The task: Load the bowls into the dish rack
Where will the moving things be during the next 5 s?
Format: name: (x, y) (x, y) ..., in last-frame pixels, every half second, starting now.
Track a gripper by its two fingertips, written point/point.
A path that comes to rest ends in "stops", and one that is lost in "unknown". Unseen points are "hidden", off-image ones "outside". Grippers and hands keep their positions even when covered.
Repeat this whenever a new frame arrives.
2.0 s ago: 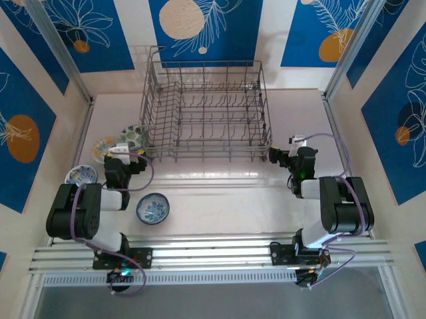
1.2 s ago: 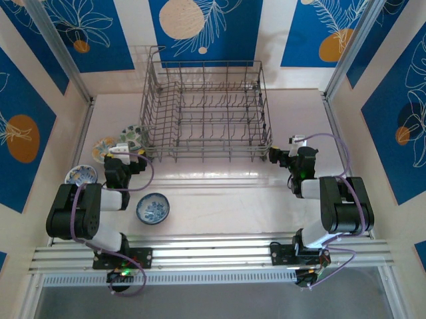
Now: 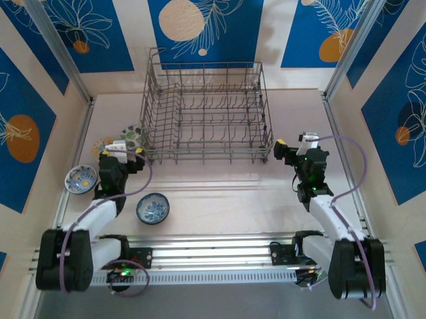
grey wire dish rack: (207, 114) (207, 114) (207, 114) (210, 115) (226, 118) (236, 119) (236, 119) (238, 123) stops
robot's left gripper: (113, 150)/(138, 149) (98, 139)/(126, 136) (116, 118)/(141, 116) (128, 128)/(150, 125) (139, 133)/(159, 131) (157, 132)/(177, 131) (178, 133)/(196, 133) (188, 146)/(206, 145) (172, 115)/(196, 116) (182, 114)/(201, 114) (187, 125)/(203, 124)
robot's right gripper: (281, 141)/(305, 143) (274, 122)/(298, 123) (265, 125)/(289, 128) (275, 130)/(294, 134) (294, 131)/(310, 136) (293, 128)/(314, 131) (284, 130)/(305, 132) (289, 147)/(313, 152) (287, 152)/(311, 159) (284, 150)/(307, 159) (289, 144)/(311, 155)

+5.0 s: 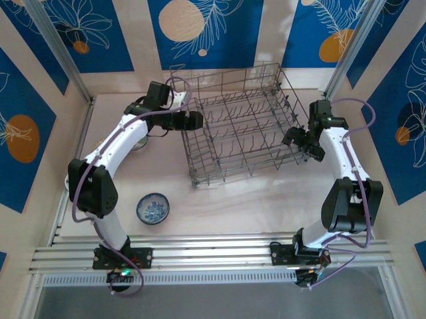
grey wire dish rack: (241, 124) (243, 128) (242, 128) (245, 128) (253, 129) (258, 129) (261, 129) stops
robot's left gripper: (187, 125)/(203, 124) (192, 140)/(208, 138) (189, 138)/(207, 138) (194, 137)/(210, 138) (209, 142)/(225, 145) (214, 142)/(231, 143) (220, 144)/(237, 145) (199, 148)/(219, 151) (144, 170)/(164, 166) (142, 202)/(161, 192) (149, 204)/(162, 191)
robot's right gripper: (288, 144)/(310, 155) (295, 134)/(316, 146) (296, 139)/(319, 150) (285, 142)/(308, 152) (297, 139)/(319, 152) (301, 139)/(323, 152) (310, 134)/(332, 147) (304, 124)/(328, 135) (285, 128)/(309, 135) (282, 129)/(306, 136) (280, 133)/(304, 139)

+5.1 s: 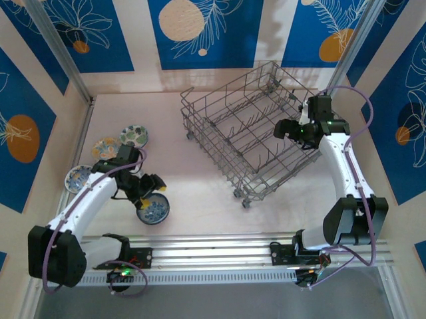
blue floral bowl: (153, 209) (153, 209) (153, 206) (153, 201) (151, 198) (148, 202) (146, 209) stops
robot's left gripper: (151, 203)/(163, 191) (154, 205)/(166, 195) (159, 204)/(168, 196) (164, 198)/(169, 195) (165, 190)/(168, 188) (160, 202)/(166, 198) (156, 208)/(165, 203) (151, 200)/(164, 195) (131, 193)/(146, 188) (128, 197)/(142, 195) (128, 201)/(140, 199)
robot's right gripper: (279, 132)/(303, 139) (279, 132)/(301, 139) (280, 130)/(302, 138) (280, 130)/(301, 138) (277, 133)/(298, 140) (273, 133)/(295, 140) stops

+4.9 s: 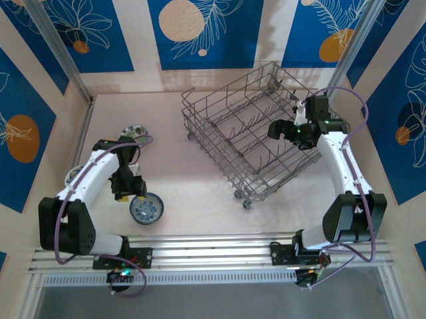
blue floral bowl: (146, 209) (146, 209) (149, 209) (152, 207) (155, 198) (160, 174) (175, 134) (187, 122) (195, 121) (201, 122) (213, 118)
robot's left gripper: (128, 200)/(141, 199) (129, 203)/(140, 202) (132, 203)/(137, 203) (136, 205)/(136, 205) (139, 199)/(139, 199) (141, 177)/(141, 177) (153, 135)/(153, 135) (172, 125)/(172, 125) (178, 125)/(179, 124) (185, 126)/(185, 126) (186, 120)/(197, 118)
robot's right gripper: (272, 133)/(294, 139) (273, 133)/(295, 139) (273, 131)/(294, 138) (272, 132)/(294, 139) (272, 133)/(294, 139) (267, 126)/(288, 130) (225, 120)/(242, 115) (203, 121)/(215, 116) (209, 118)/(215, 116) (215, 120)/(217, 119) (224, 119)/(224, 119)

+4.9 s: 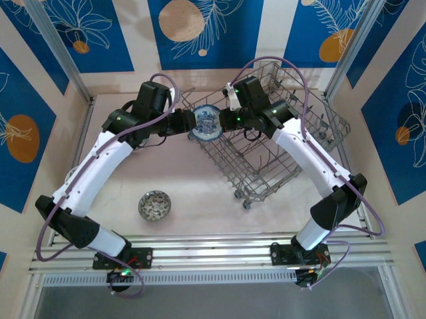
blue floral bowl: (207, 123) (236, 99) (296, 93) (310, 99) (316, 103) (314, 109) (310, 114) (307, 118) (306, 120) stops
robot's left gripper: (187, 124)/(195, 122) (185, 107)/(202, 104) (191, 115)/(207, 112) (182, 128)/(198, 124) (178, 128)/(193, 125) (176, 128)/(191, 125) (176, 130)/(191, 126) stops
robot's right gripper: (222, 120)/(222, 119) (253, 98)/(253, 98) (310, 91)/(310, 91) (324, 95)/(325, 94) (327, 98)/(328, 97) (324, 101)/(324, 101) (317, 103)/(317, 103) (315, 106)/(315, 106) (315, 110)/(316, 110) (312, 115)/(314, 113) (311, 120)/(316, 117)

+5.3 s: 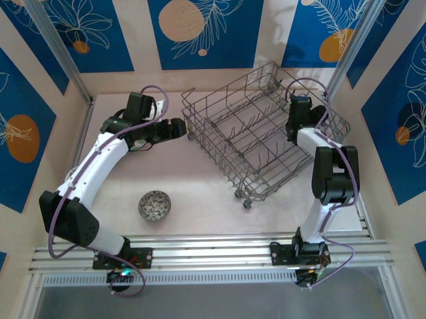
pink bowl with black leaf pattern inside: (154, 206) (154, 206) (154, 206) (154, 206) (158, 205) (163, 204) (168, 201) (171, 193) (174, 138) (182, 110) (185, 106)
robot's left gripper: (168, 135)/(184, 130) (140, 162)/(158, 156) (133, 198)/(152, 191) (134, 206)/(152, 199) (140, 209)/(154, 203) (147, 208)/(156, 205) (154, 207)/(156, 206) (158, 198)/(159, 198) (161, 144)/(161, 144) (170, 115)/(171, 115) (174, 111)/(174, 111)
robot's right gripper: (311, 119)/(324, 112) (305, 115)/(330, 110) (301, 114)/(328, 113) (299, 114)/(325, 114) (298, 112)/(325, 112) (298, 111)/(325, 112) (297, 109)/(323, 110) (287, 96)/(314, 94) (225, 81)/(244, 73) (194, 109)/(205, 101) (199, 105)/(205, 101)

